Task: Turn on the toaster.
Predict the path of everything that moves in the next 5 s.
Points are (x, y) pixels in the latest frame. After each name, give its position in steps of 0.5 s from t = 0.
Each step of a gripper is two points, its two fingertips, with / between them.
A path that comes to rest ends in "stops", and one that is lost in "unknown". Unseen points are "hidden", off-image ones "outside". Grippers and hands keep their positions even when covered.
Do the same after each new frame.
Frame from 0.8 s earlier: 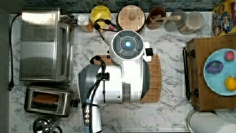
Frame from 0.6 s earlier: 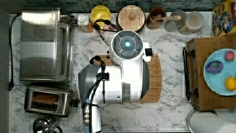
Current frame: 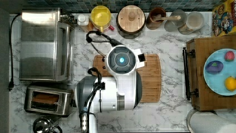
gripper: (117, 67)/(114, 65) (103, 78)/(99, 76) (96, 85)/(93, 84) (88, 94)/(84, 94) (80, 102)/(76, 102) (80, 103)/(76, 103) (75, 104)/(72, 104) (74, 105)/(70, 105) (78, 103)/(75, 103) (80, 102)/(77, 101) (81, 100)/(78, 100)

